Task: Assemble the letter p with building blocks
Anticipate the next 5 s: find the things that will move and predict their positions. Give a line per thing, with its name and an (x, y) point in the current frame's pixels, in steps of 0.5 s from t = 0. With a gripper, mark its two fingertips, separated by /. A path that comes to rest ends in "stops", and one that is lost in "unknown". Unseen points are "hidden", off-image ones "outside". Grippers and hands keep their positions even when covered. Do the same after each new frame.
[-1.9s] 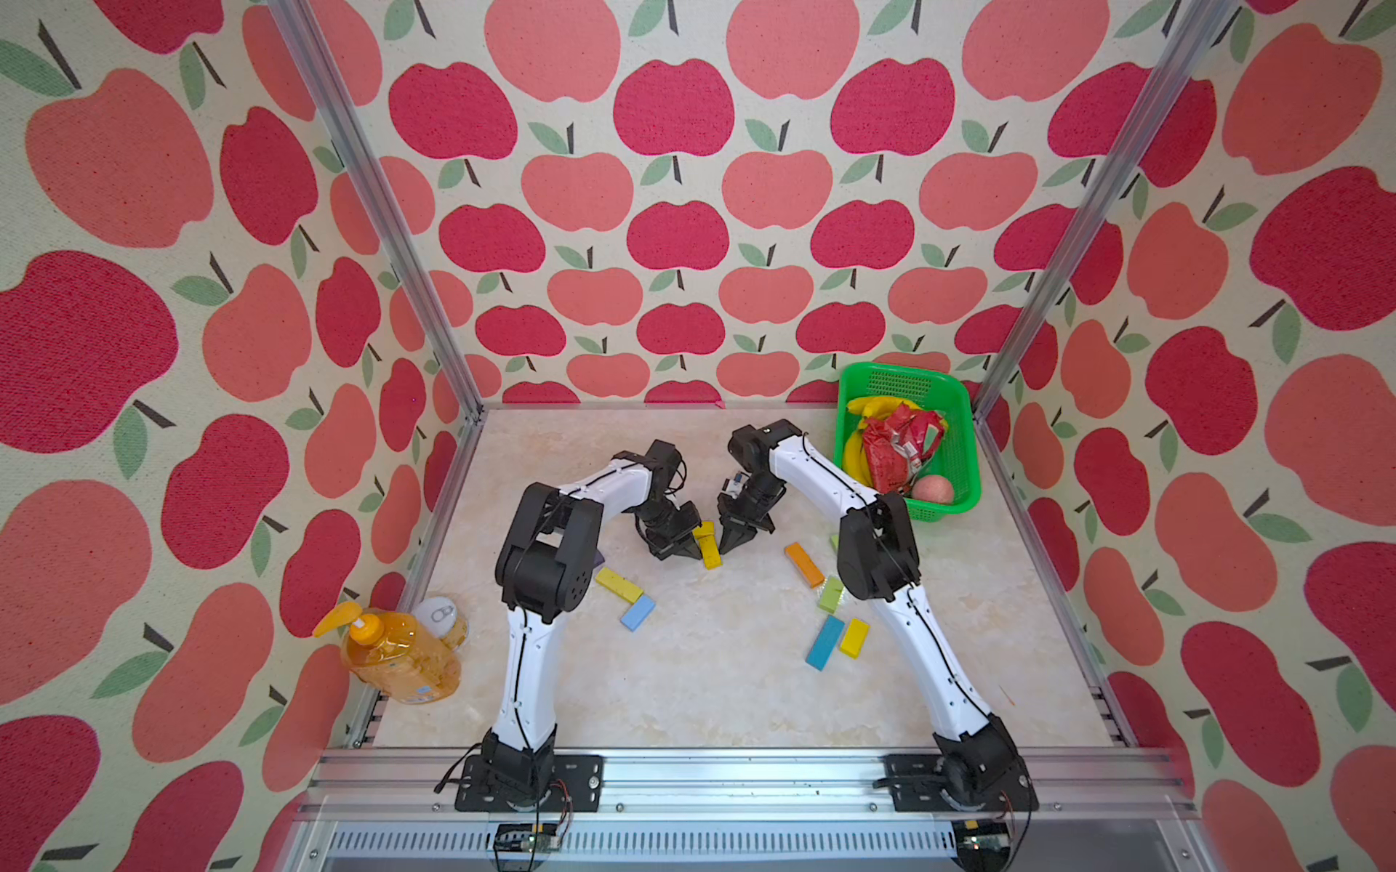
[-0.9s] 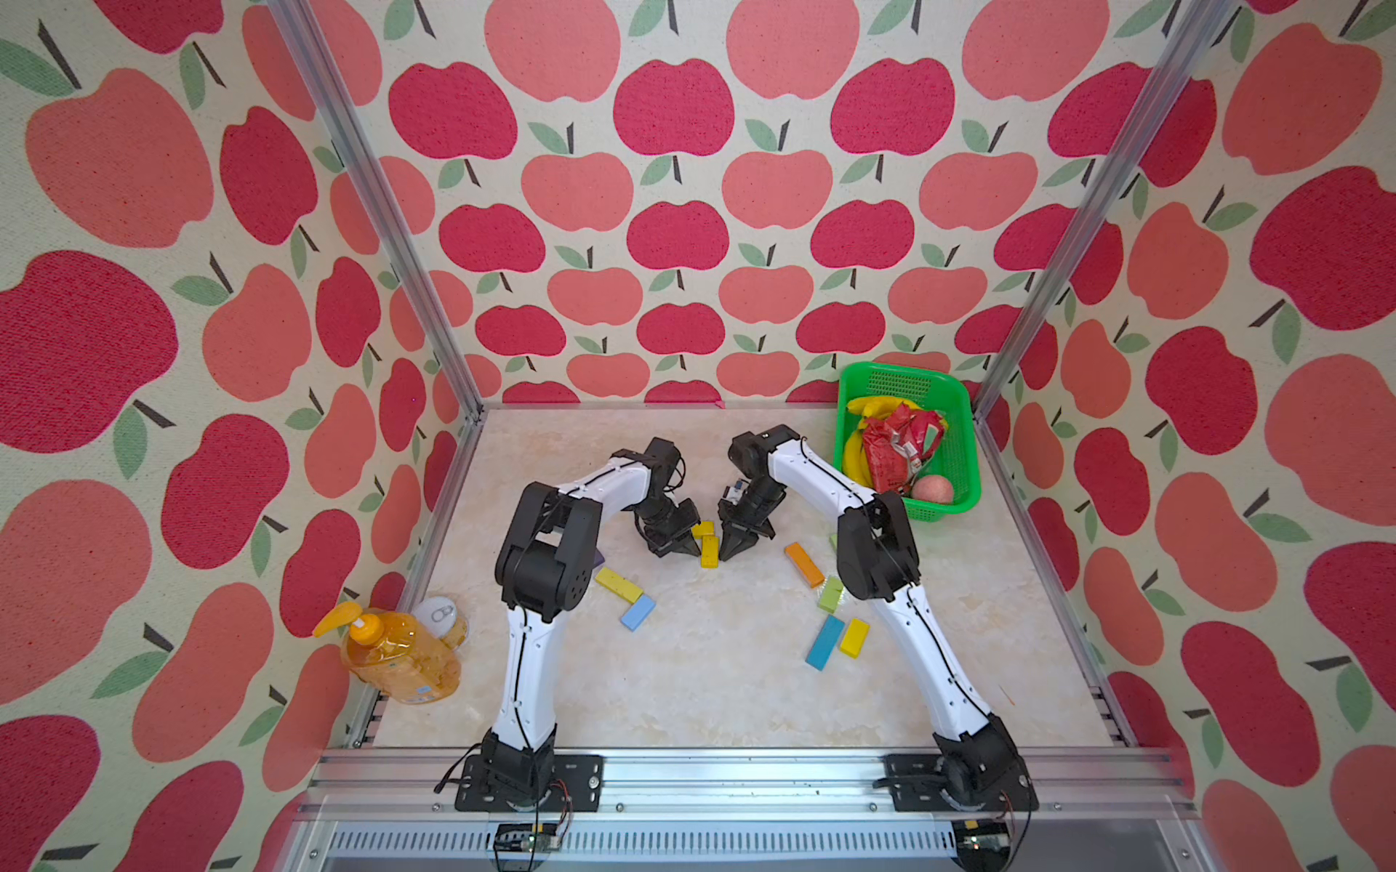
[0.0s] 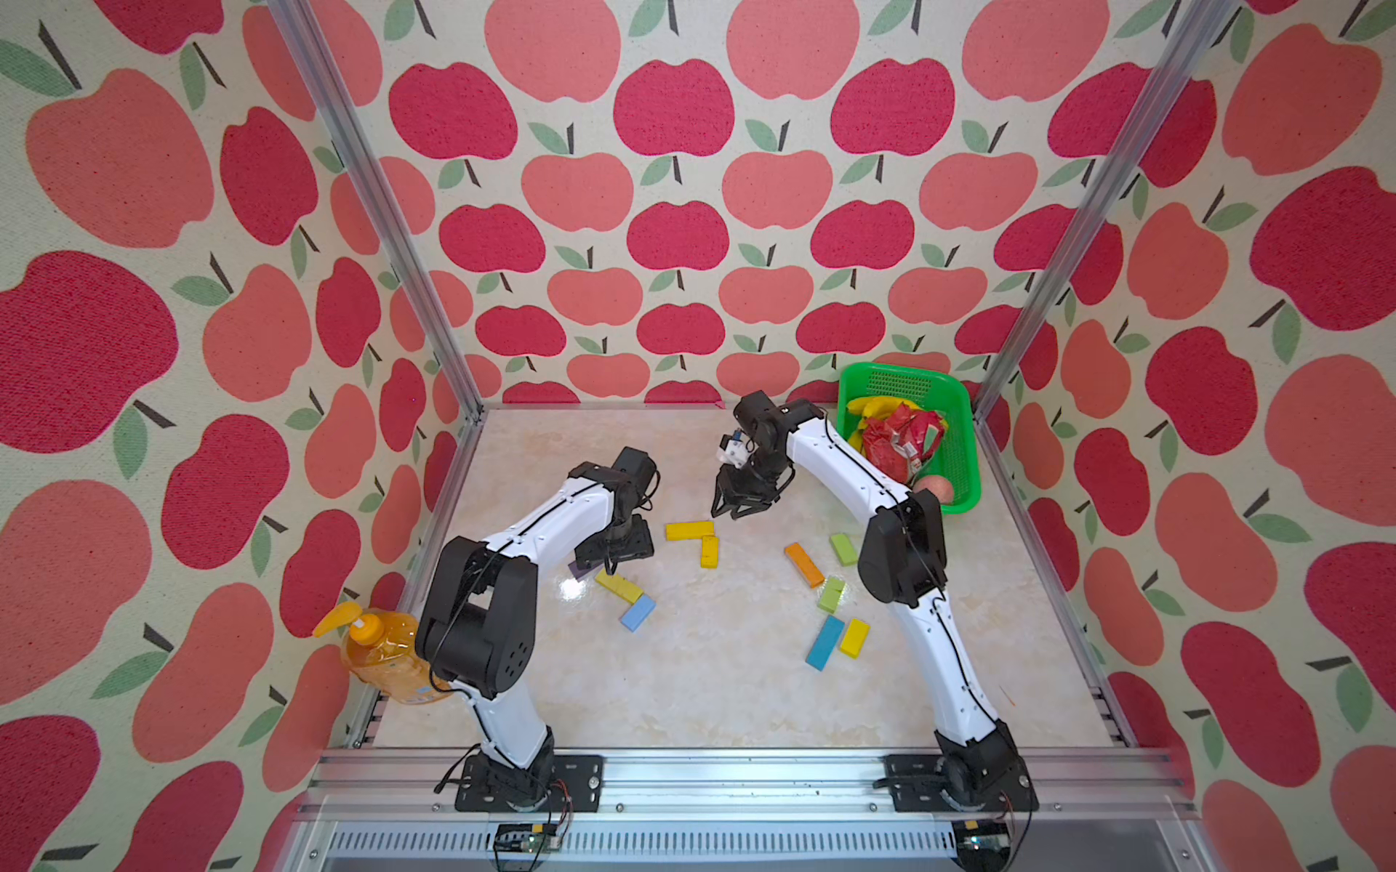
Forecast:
purple block: (587, 562) (587, 562) (587, 562) (588, 562) (597, 562) (625, 558) (643, 554) (661, 553) stops
robot's left gripper: (592, 564)/(635, 555) (559, 563)/(601, 553) (565, 569)/(606, 560) (571, 571)/(603, 563) (581, 571)/(611, 557) (612, 567)/(642, 552) (630, 553)/(660, 538) (648, 561)/(677, 546) (649, 567)/(690, 546) (613, 522)/(666, 510) (627, 490)/(681, 486)
robot's right gripper: (713, 514)/(731, 516) (712, 511)/(737, 513) (713, 513)/(738, 515) (713, 513)/(738, 516) (714, 517)/(738, 519) (714, 517)/(738, 520) (719, 525)/(743, 528) (726, 527)/(751, 529) (725, 526)/(761, 526) (758, 493)/(805, 490) (726, 415)/(779, 413)

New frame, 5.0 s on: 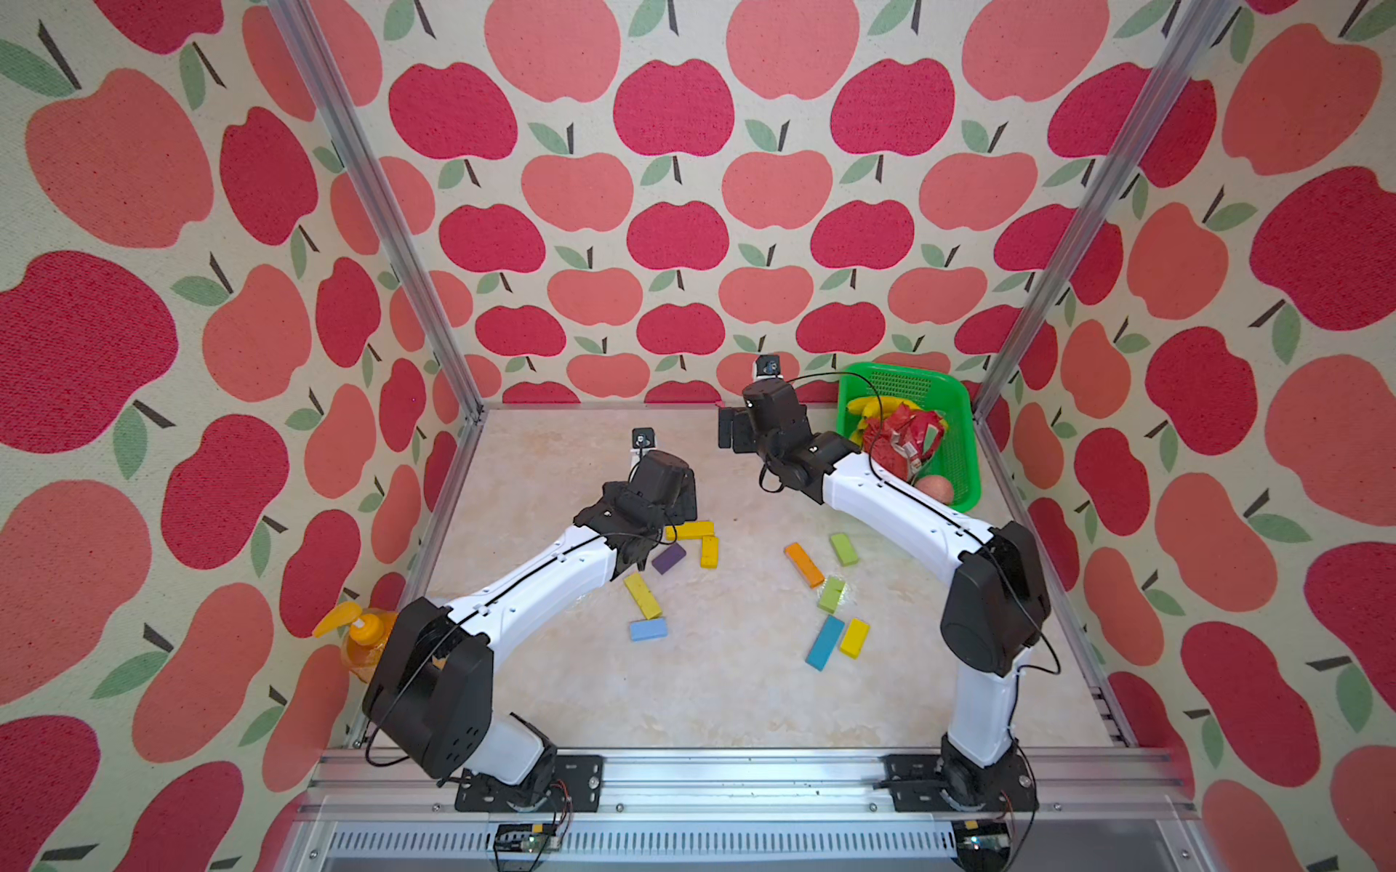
robot's left gripper: (627, 490)/(681, 486) (604, 461)/(651, 455) (631, 440)/(675, 435) (648, 489)/(693, 483) (633, 486)/(681, 483) (636, 516)/(682, 526) (641, 544)/(681, 557) (644, 562)/(683, 575) (644, 555)/(679, 565) (647, 558)/(671, 563) (652, 569)/(675, 572)
robot's right gripper: (726, 415)/(779, 413) (737, 423)/(786, 415) (688, 383)/(734, 373) (681, 401)/(725, 389) (695, 439)/(739, 430) (723, 531)/(769, 527) (733, 535)/(779, 533) (739, 541)/(784, 540) (742, 542)/(787, 541) (741, 544)/(785, 544) (733, 543)/(775, 544)

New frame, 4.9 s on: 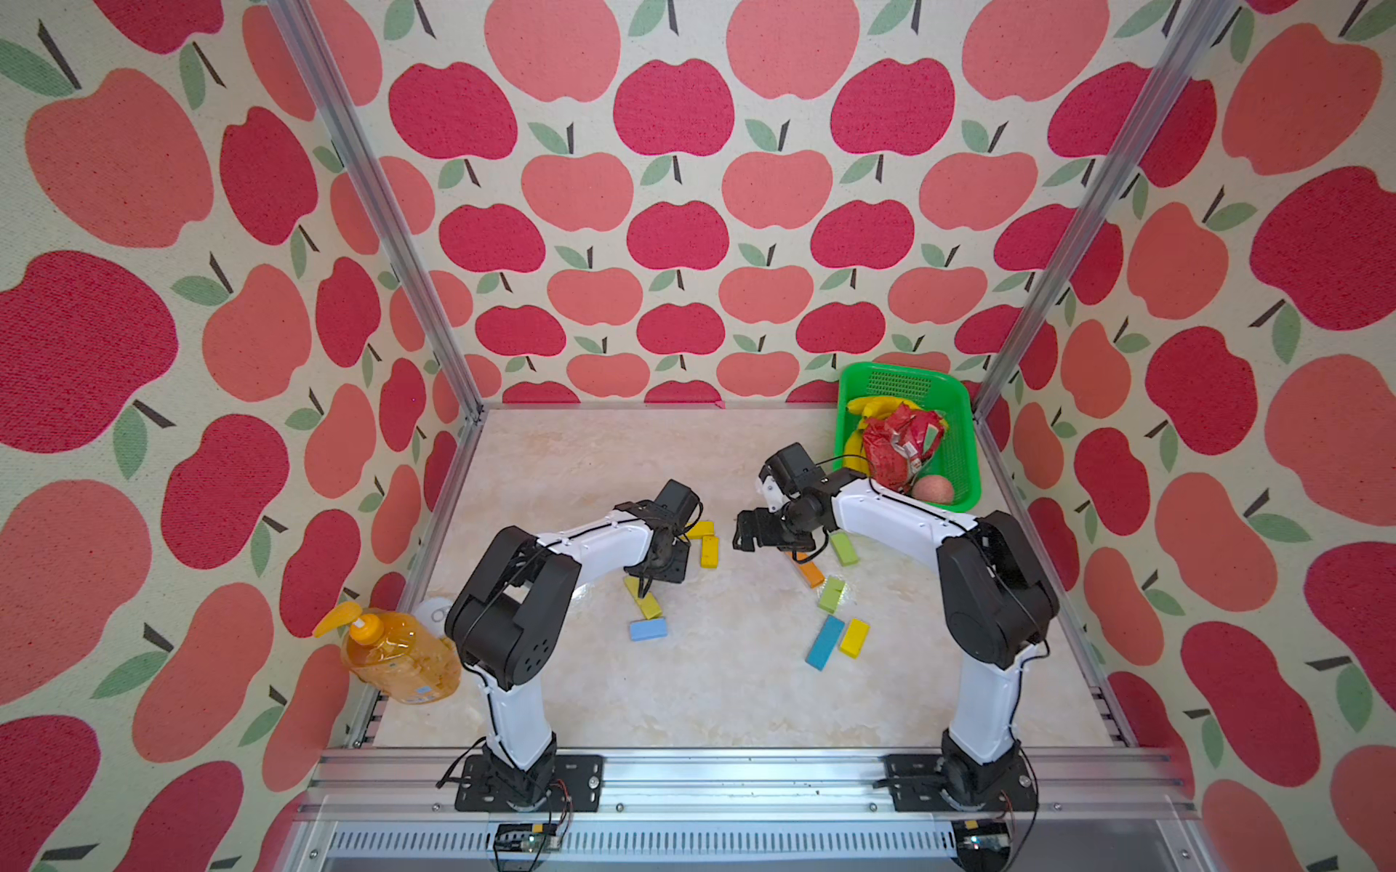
robot's left gripper: (650, 568)/(675, 572) (655, 568)/(676, 570) (658, 565)/(675, 567) (660, 566)/(675, 567) (662, 566)/(679, 567) (647, 568)/(685, 569) (620, 558)/(656, 553) (609, 565)/(644, 557) stops
robot's right gripper: (735, 545)/(776, 545) (733, 544)/(773, 545) (732, 545)/(771, 545) (730, 548)/(769, 548) (726, 543)/(764, 544) (724, 535)/(761, 534) (707, 549)/(737, 548) (699, 552)/(729, 550) (698, 559)/(723, 557) stops

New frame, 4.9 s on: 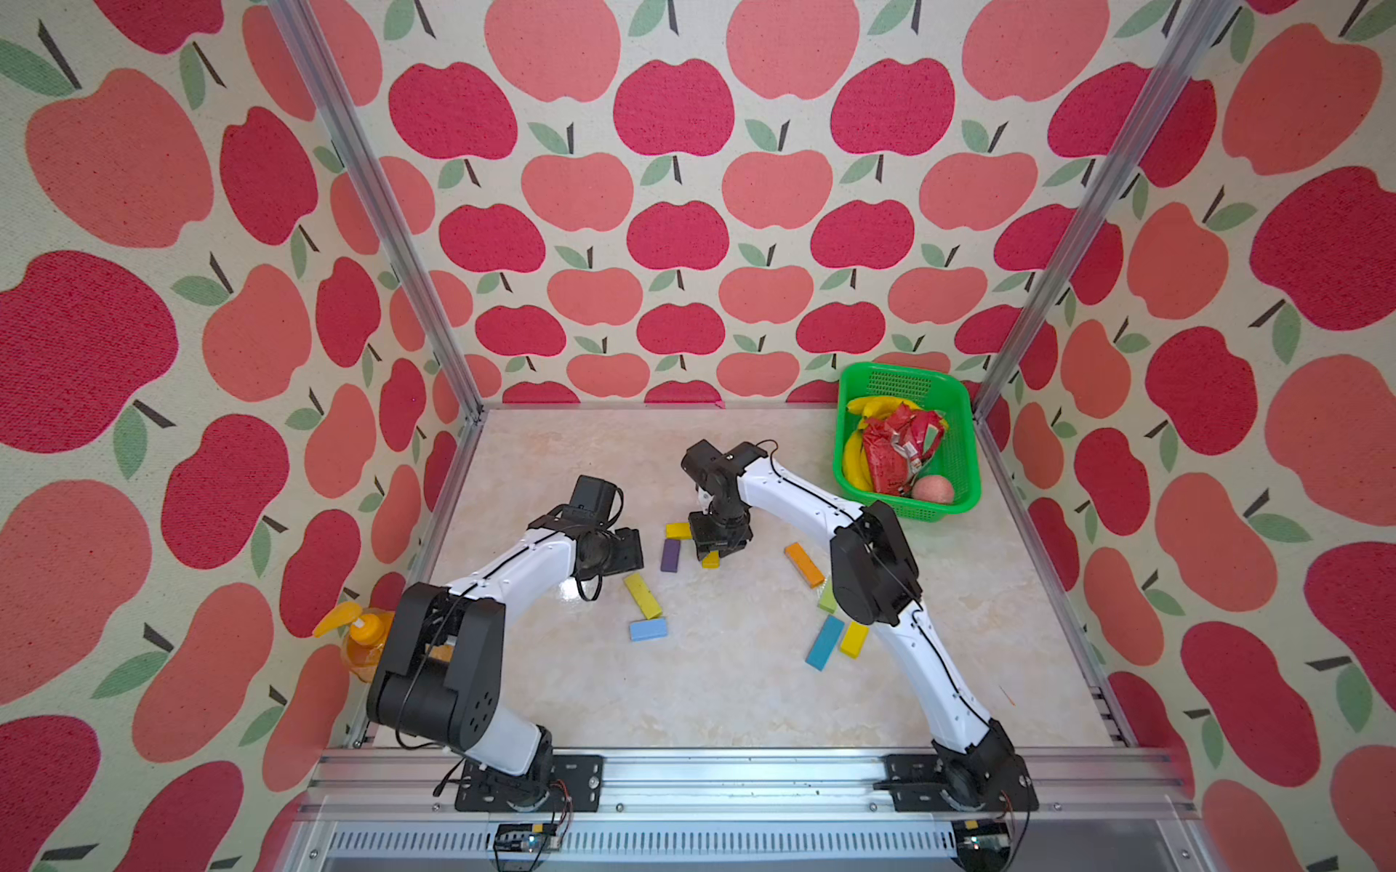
robot's left gripper: (607, 564)/(641, 556) (607, 564)/(641, 556) (623, 568)/(657, 562) (648, 556)/(679, 554) (656, 555)/(682, 554) (657, 559)/(680, 558) (661, 557)/(678, 557) (660, 559)/(676, 560) (668, 557)/(683, 557) stops
robot's right gripper: (699, 558)/(719, 555) (698, 557)/(718, 555) (686, 545)/(718, 539) (733, 523)/(763, 520) (740, 526)/(769, 524) (743, 531)/(772, 528) (746, 533)/(774, 530) stops

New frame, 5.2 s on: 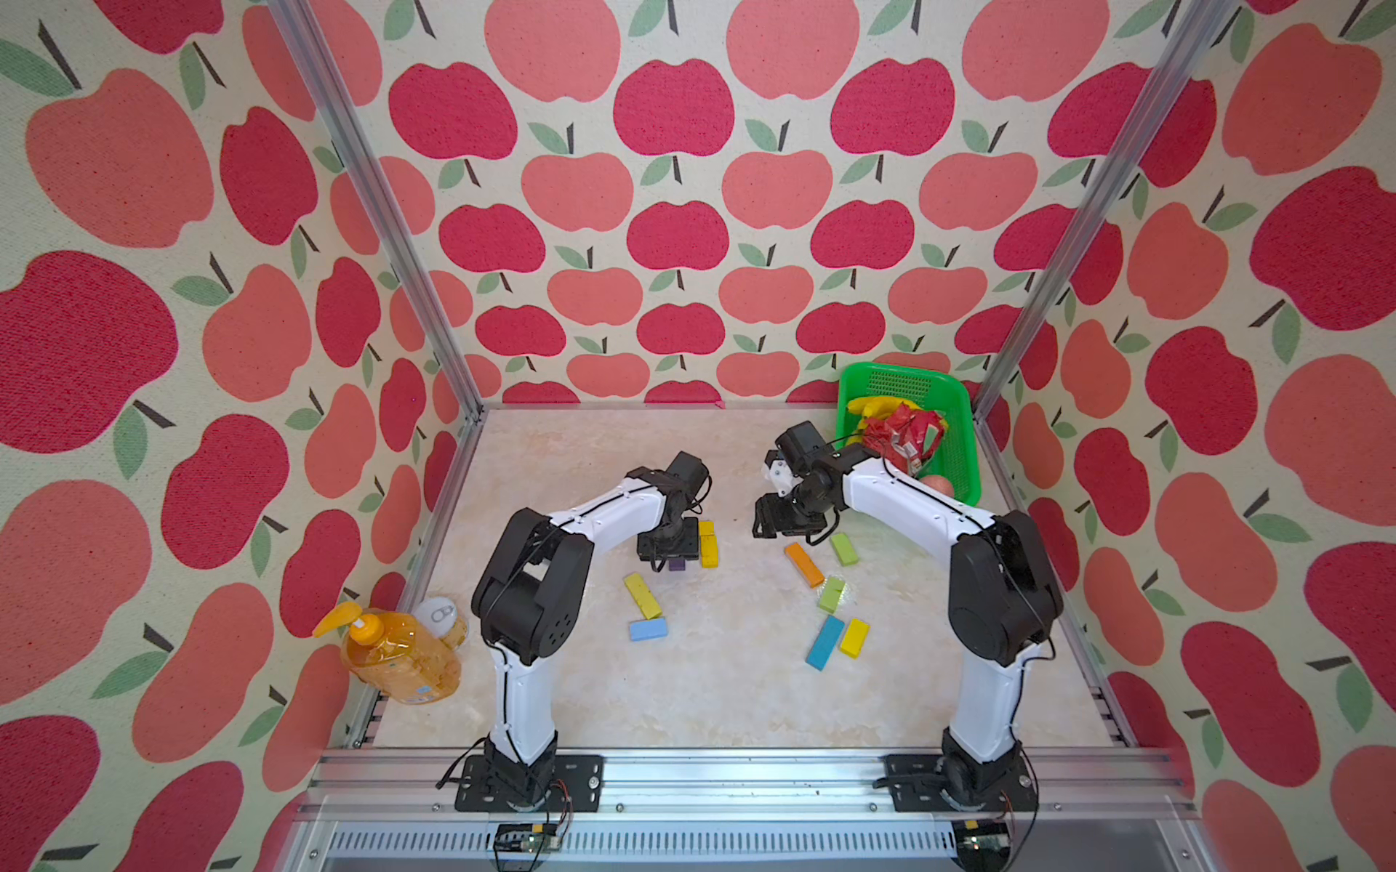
robot's left gripper: (660, 556)/(689, 555) (637, 540)/(655, 538) (625, 546)/(640, 543) (617, 547)/(632, 543) stops
robot's right gripper: (755, 533)/(781, 531) (708, 532)/(709, 532) (687, 551)/(688, 551) (686, 556)/(686, 556) (684, 556)/(684, 556) (689, 564)/(689, 564) (682, 568)/(682, 568) (688, 550)/(689, 550) (686, 554)/(687, 554) stops

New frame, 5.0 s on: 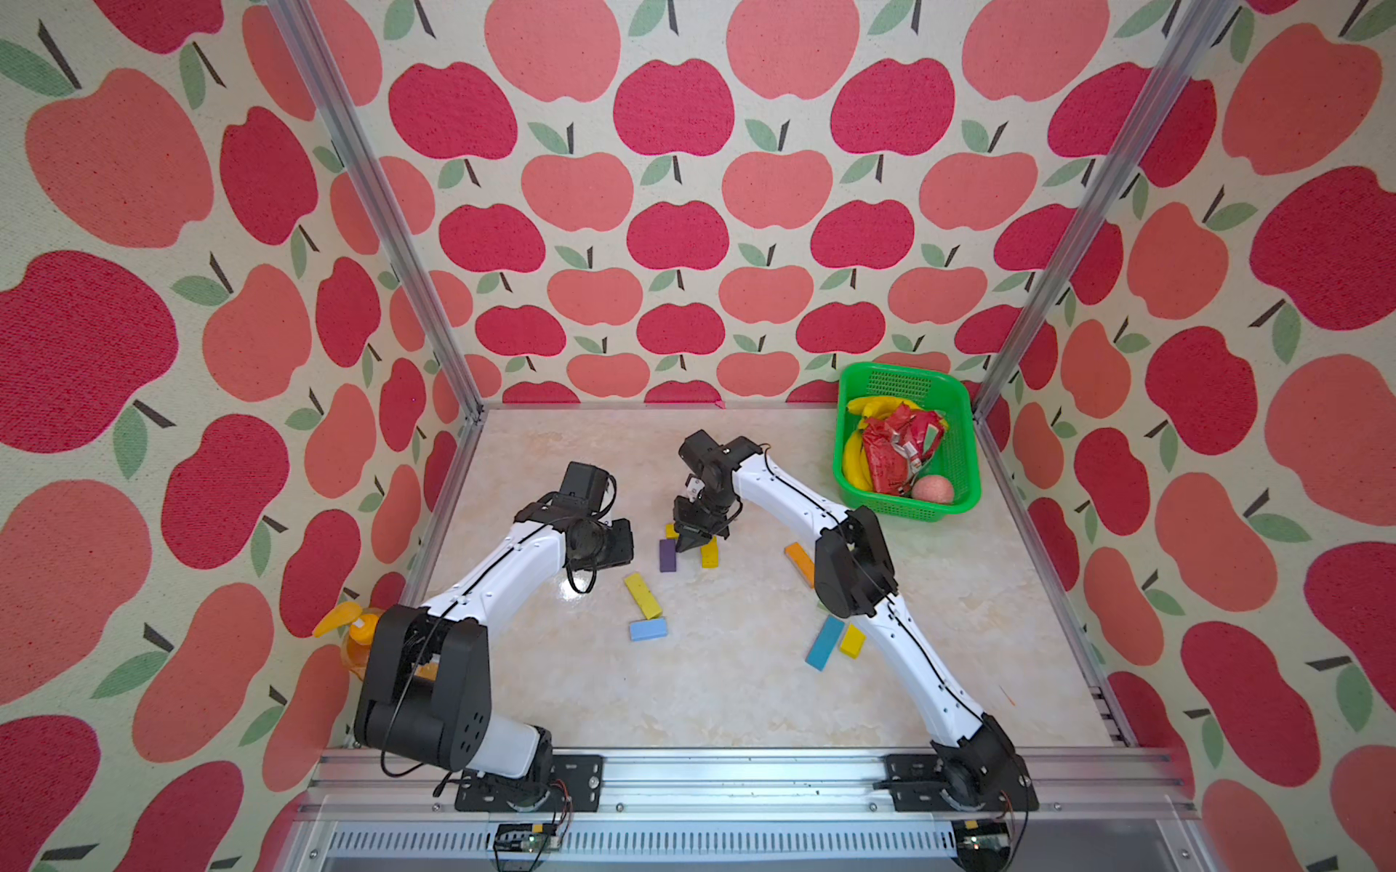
robot's left gripper: (617, 555)/(632, 552) (644, 551)/(645, 551) (656, 553)/(656, 553) (655, 557)/(656, 557) (658, 562)/(658, 562) (659, 560)/(660, 560) (661, 557)/(661, 557) (662, 555)/(663, 555) (658, 555)/(660, 555) (606, 547)/(645, 538) (562, 571)/(603, 551)
robot's right gripper: (677, 549)/(679, 550) (684, 530)/(687, 530) (736, 536)/(738, 537) (740, 546)/(741, 547) (740, 549)/(742, 550) (742, 552)/(743, 553) (742, 552)/(743, 553) (741, 553)/(743, 553) (742, 551)/(745, 552) (670, 565)/(695, 550) (659, 593)/(693, 577)

